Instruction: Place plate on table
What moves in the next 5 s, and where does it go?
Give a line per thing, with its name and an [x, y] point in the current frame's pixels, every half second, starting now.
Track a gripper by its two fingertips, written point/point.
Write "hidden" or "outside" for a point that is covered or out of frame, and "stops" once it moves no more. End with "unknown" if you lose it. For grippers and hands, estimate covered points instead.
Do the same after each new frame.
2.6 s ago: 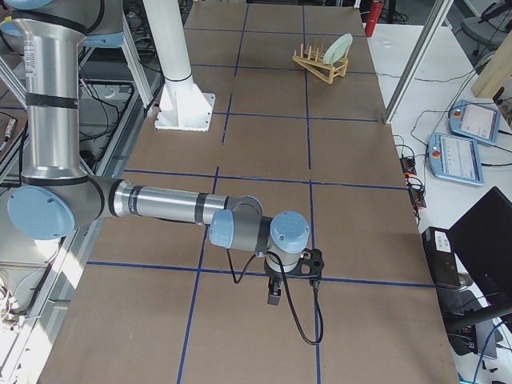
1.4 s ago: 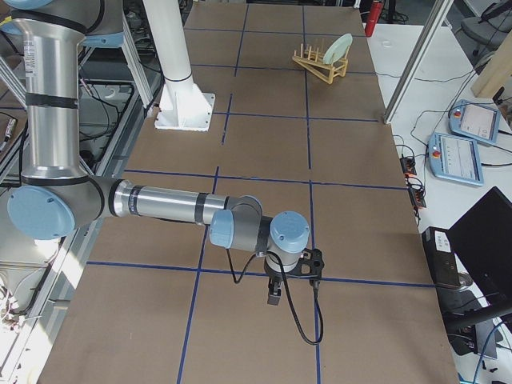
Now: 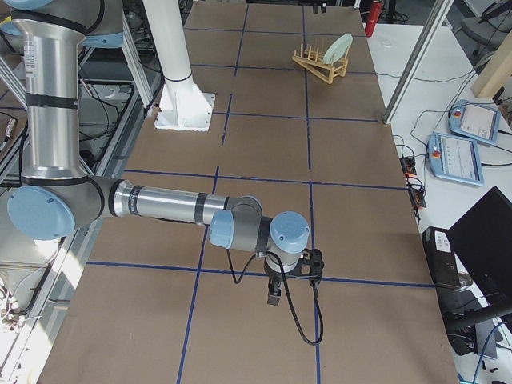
pale green plate: [338, 50] [338, 50] [338, 50] [338, 50] [338, 50] [338, 50] [338, 49] [337, 48] [337, 45] [336, 36] [335, 27]
right gripper: [315, 14]/[324, 12] [323, 22]/[333, 18] [331, 30]/[342, 24] [336, 34]/[346, 29] [338, 36]/[346, 31] [340, 37]/[345, 34] [342, 37]/[344, 35] [342, 36]/[344, 33] [342, 32]/[344, 30] [342, 24]/[344, 21] [342, 16]/[345, 14]

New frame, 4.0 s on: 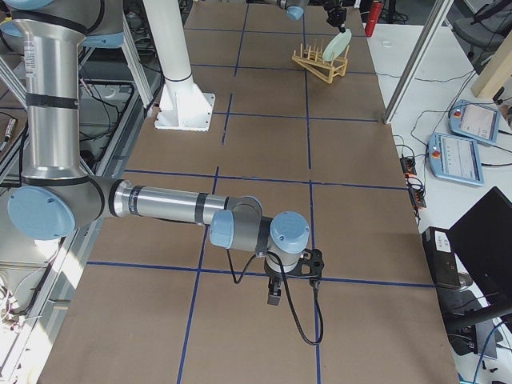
pale green plate: [337, 46] [336, 36] [335, 28] [333, 23] [331, 18] [322, 29] [309, 51] [302, 62] [296, 71] [290, 80] [290, 91]
right gripper: [342, 33]/[344, 30] [342, 24]/[344, 22] [342, 16]/[345, 14] outside outside outside [313, 43]/[314, 41] [304, 59]/[305, 57] [293, 74]/[294, 72] [284, 86]/[284, 83] [283, 84]/[281, 81]

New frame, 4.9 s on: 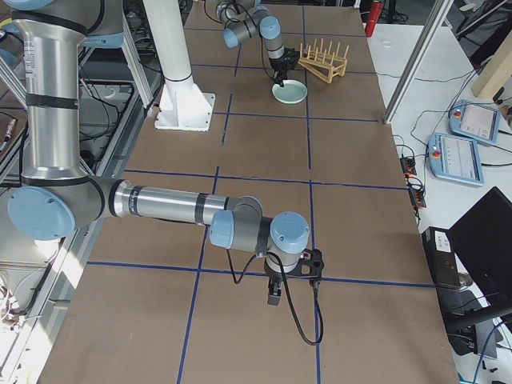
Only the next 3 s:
right gripper: [282, 86]/[280, 83] [290, 65]/[290, 62] [299, 44]/[299, 40] [308, 23]/[309, 19] outside outside outside

